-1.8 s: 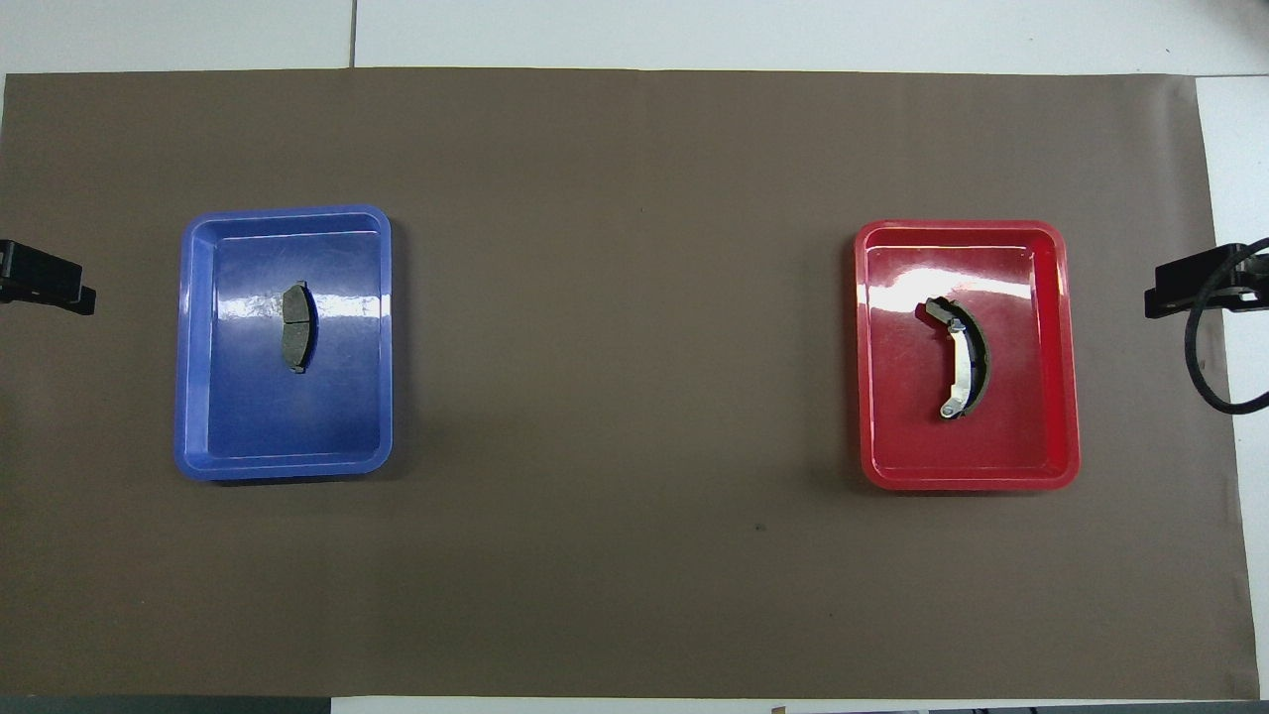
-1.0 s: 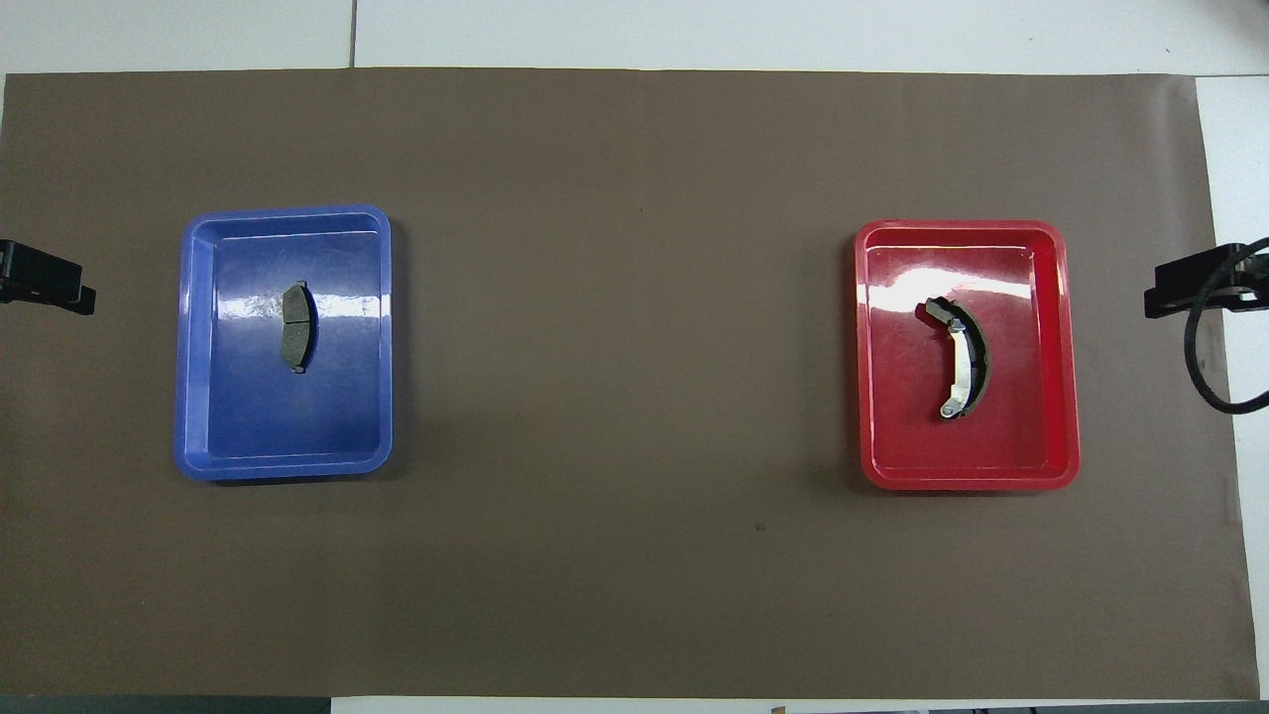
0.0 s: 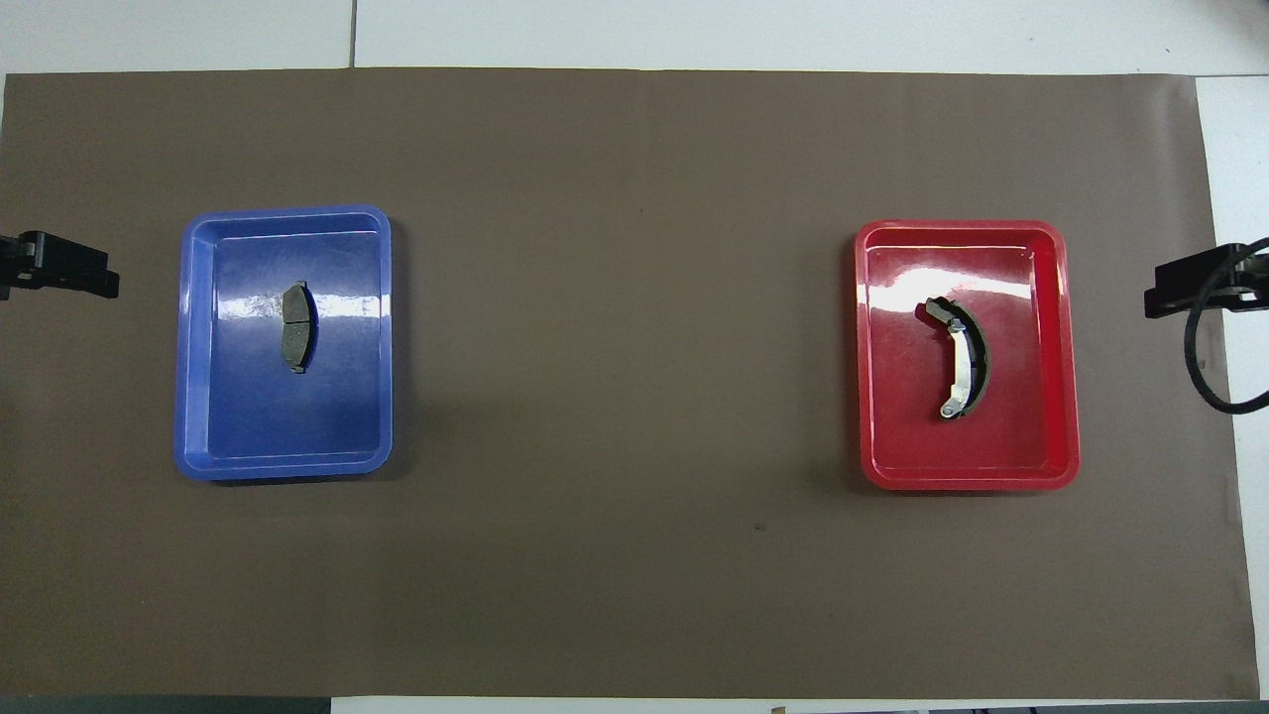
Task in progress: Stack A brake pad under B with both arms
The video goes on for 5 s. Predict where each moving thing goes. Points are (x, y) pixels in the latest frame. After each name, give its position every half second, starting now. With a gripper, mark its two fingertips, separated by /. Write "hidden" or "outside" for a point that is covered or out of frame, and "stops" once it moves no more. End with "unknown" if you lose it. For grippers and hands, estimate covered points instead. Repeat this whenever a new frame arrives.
small dark grey brake pad: (297, 327) (297, 327) (297, 327) (297, 327) (293, 326) (341, 322) (420, 317) hidden hidden (623, 341) (623, 341)
curved black and silver brake shoe: (960, 357) (960, 357) (960, 357) (960, 357) (960, 357) (960, 357) (960, 357) (960, 357) (958, 356) (947, 343) (873, 316)
robot's left gripper: (101, 281)/outside (245, 304)/(163, 304) (321, 340)/(252, 338) (330, 334)/(266, 332) (305, 315)/(276, 315) (303, 308)/(271, 308) (521, 311)/(491, 312) (629, 331)/(601, 330) (635, 319)/(568, 320) (436, 294)/(354, 298) (220, 292)/(127, 302)
robot's right gripper: outside/(1158, 302) outside/(1158, 302) outside/(1158, 302) (1259, 308)/(1142, 301) (1103, 345)/(1014, 342) (1028, 357)/(954, 355) (1003, 364)/(934, 364) (995, 364)/(934, 367) (991, 363)/(937, 366) (973, 354)/(942, 354) (906, 317)/(872, 318)

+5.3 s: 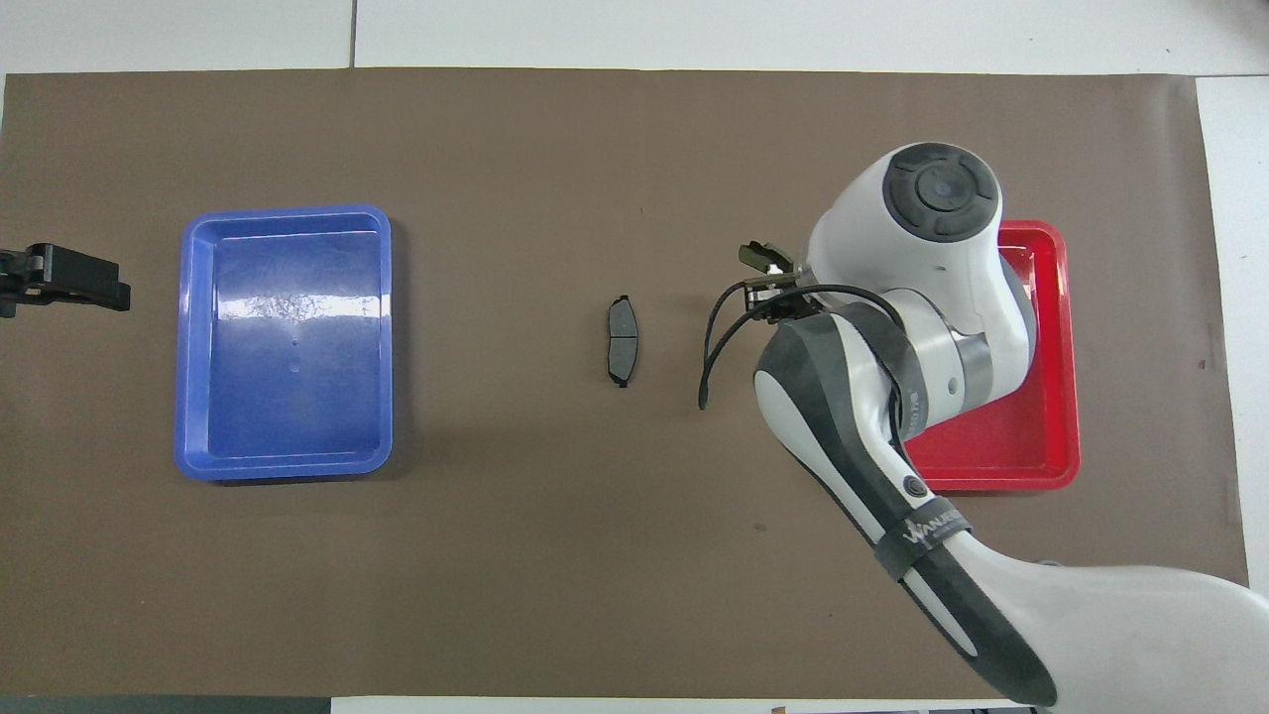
curved black and silver brake shoe: (777, 303) hidden hidden hidden hidden hidden hidden (627, 339) stops
robot's left gripper: (109, 294)/outside (88, 329)/outside stops
robot's right gripper: (814, 311)/(779, 314) (706, 306)/(673, 306) (661, 329)/(629, 327) (667, 333)/(636, 332) (658, 337)/(627, 337) (657, 338)/(623, 337) (675, 337)/(607, 334) (787, 271)/(711, 256) (961, 265)/(869, 250) (1118, 286)/(1014, 272) (1225, 314)/(1113, 297)

